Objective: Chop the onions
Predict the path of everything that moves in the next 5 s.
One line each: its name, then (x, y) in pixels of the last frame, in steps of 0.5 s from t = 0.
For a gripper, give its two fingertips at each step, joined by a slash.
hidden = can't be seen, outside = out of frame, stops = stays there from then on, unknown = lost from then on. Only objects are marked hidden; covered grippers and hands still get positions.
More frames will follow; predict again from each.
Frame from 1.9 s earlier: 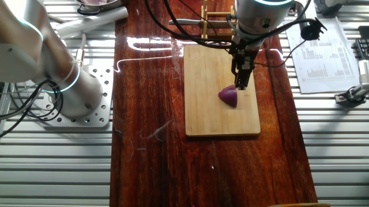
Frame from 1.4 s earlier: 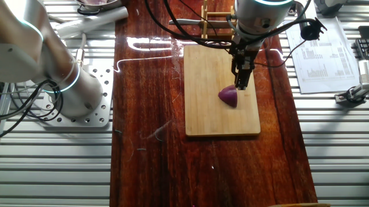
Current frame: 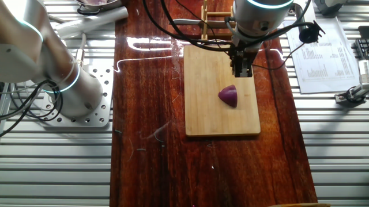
gripper: (235, 71)/(235, 75) (235, 73)/(235, 73) (235, 73)/(235, 73) (235, 73)/(235, 73) (235, 73)/(235, 73) (234, 73)/(234, 73) (233, 73)/(233, 73) (233, 73)/(233, 73) (229, 58)/(229, 58) (228, 55)/(228, 55) (228, 46)/(228, 46)

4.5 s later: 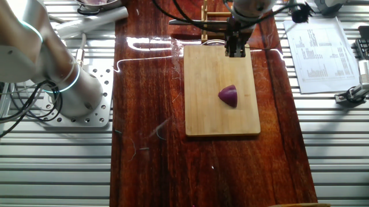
gripper: (228, 55)/(228, 55) (228, 46)/(228, 46) (227, 33)/(227, 33) (227, 33)/(227, 33) (226, 32)/(226, 32) (223, 24)/(223, 24) (223, 23)/(223, 23) (219, 15)/(219, 15) (217, 14)/(217, 14) (218, 11)/(217, 16) (214, 15)/(214, 19)

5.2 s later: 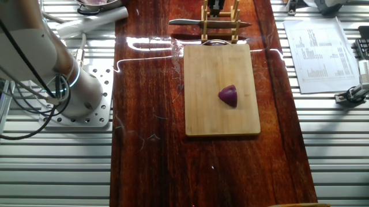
gripper: (213, 15)/(213, 19) (214, 16)/(214, 20) (214, 16)/(213, 20) (214, 14)/(213, 22) (215, 19)/(215, 24) (214, 19)/(213, 25) (212, 19)/(211, 28) (212, 21)/(212, 30) (212, 23)/(212, 29) stops

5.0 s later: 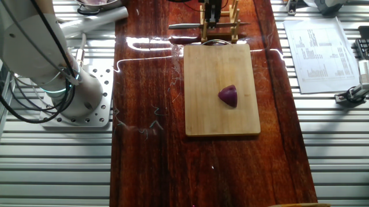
silver kitchen knife: (208, 25) (209, 24) (211, 24) (212, 23) (212, 23) (212, 23) (212, 23) (212, 22) (213, 21) (215, 18) (217, 15)
gripper: (213, 25)/(212, 30) (214, 27)/(214, 27) (216, 26)/(216, 26) (217, 26)/(217, 27) (215, 25)/(215, 29) (213, 24)/(213, 28) (214, 25)/(214, 29) (214, 26)/(214, 27) (217, 25)/(217, 25) (218, 19)/(219, 20) (219, 19)/(219, 19)

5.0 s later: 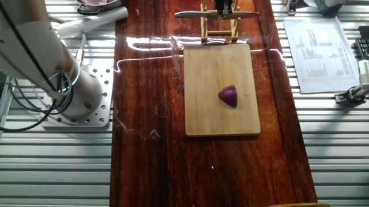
silver kitchen knife: (217, 15) (217, 14) (217, 12) (216, 5) (216, 9) (214, 18) (216, 18) (216, 37) (216, 49) (217, 49) (223, 62)
gripper: (219, 19)/(219, 19) (219, 19)/(219, 19) (218, 15)/(218, 16) (217, 10)/(217, 10) (217, 11)/(217, 11) (217, 22)/(217, 22) (217, 22)/(217, 22) (218, 40)/(218, 40) (219, 52)/(219, 52) (219, 52)/(219, 53) (231, 70)/(231, 70)

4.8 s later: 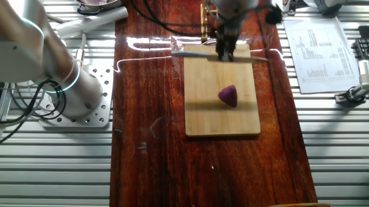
silver kitchen knife: (220, 57) (229, 70) (229, 82) (231, 87) (232, 86) (233, 86) (233, 86) (232, 86) stops
gripper: (223, 61)/(223, 61) (233, 71)/(233, 72) (232, 83)/(232, 83) (232, 89)/(232, 89) (237, 89)/(237, 89) (237, 89)/(237, 89) stops

